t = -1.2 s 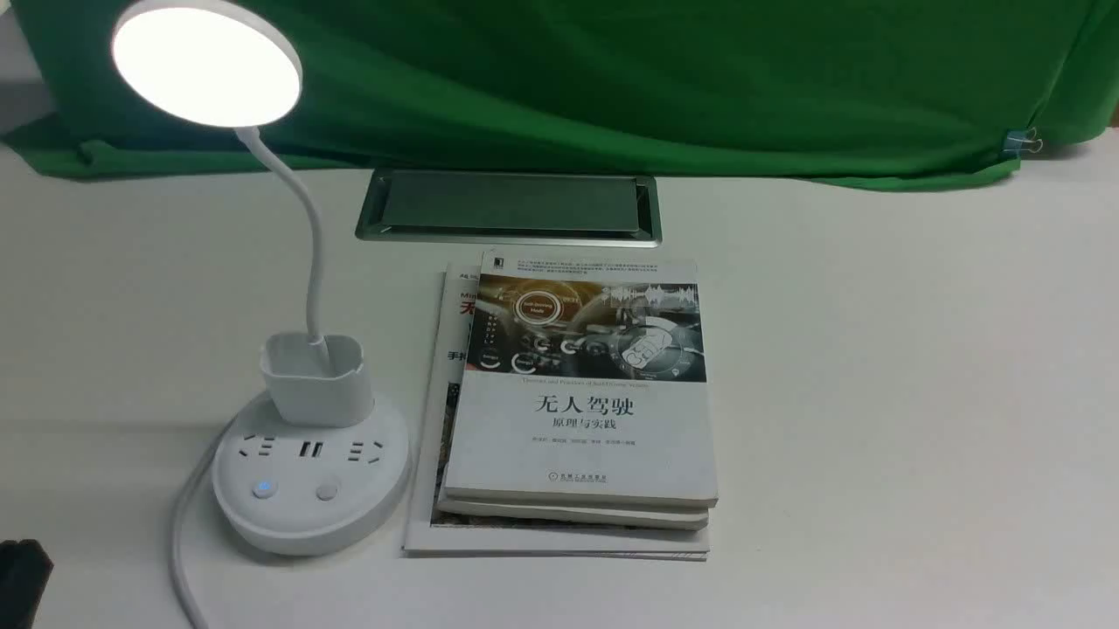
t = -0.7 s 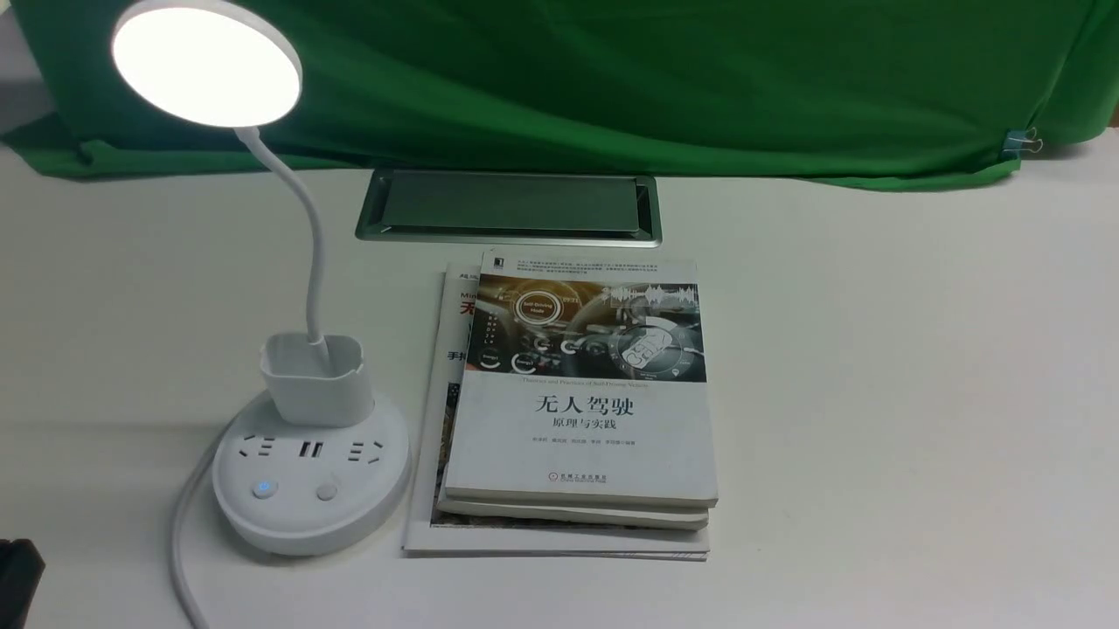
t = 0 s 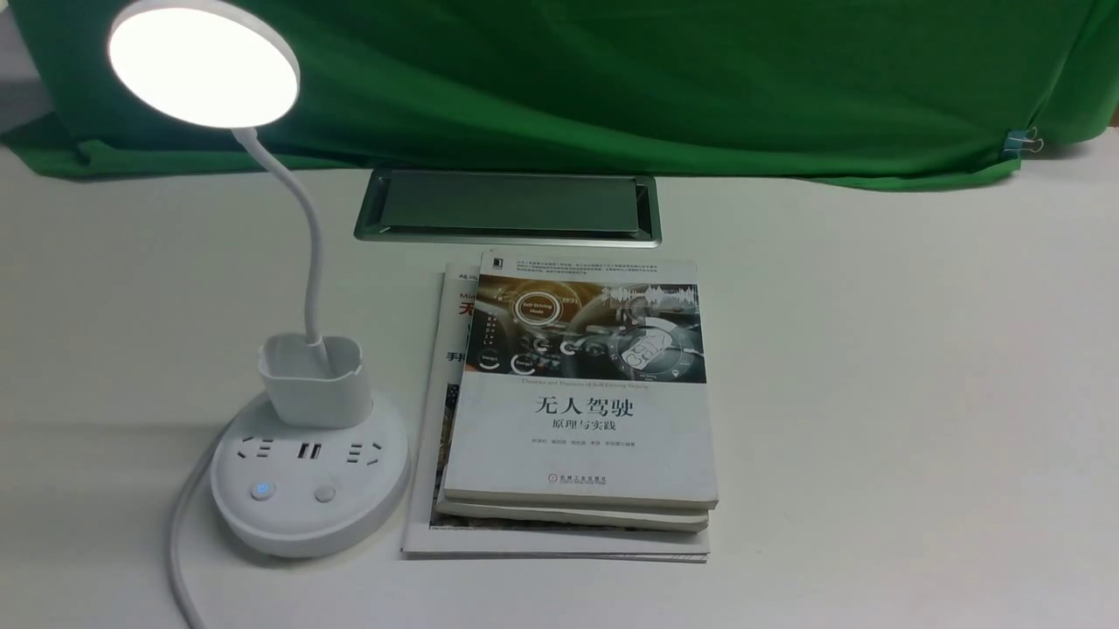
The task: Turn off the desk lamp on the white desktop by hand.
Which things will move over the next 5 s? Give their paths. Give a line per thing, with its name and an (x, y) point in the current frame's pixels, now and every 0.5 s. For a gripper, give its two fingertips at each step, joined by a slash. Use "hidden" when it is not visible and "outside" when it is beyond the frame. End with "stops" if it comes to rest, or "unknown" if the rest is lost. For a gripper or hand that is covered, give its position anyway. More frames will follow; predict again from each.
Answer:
robot's left gripper: outside outside (118, 381)/(122, 380) (328, 456)/(331, 457) (344, 491)/(347, 492) (347, 443)/(350, 444) (348, 492)/(351, 493) (313, 422)/(316, 423) (167, 437)/(170, 438) (2, 421)/(5, 422) outside

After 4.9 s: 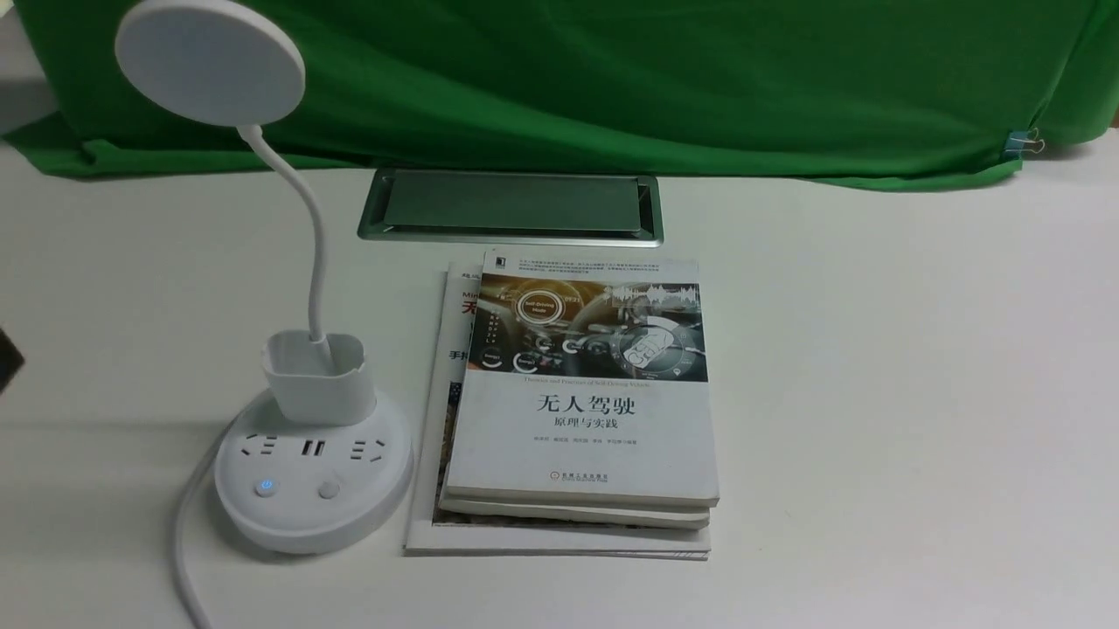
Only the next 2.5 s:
robot's left gripper: outside outside (20, 561)/(24, 562) stops

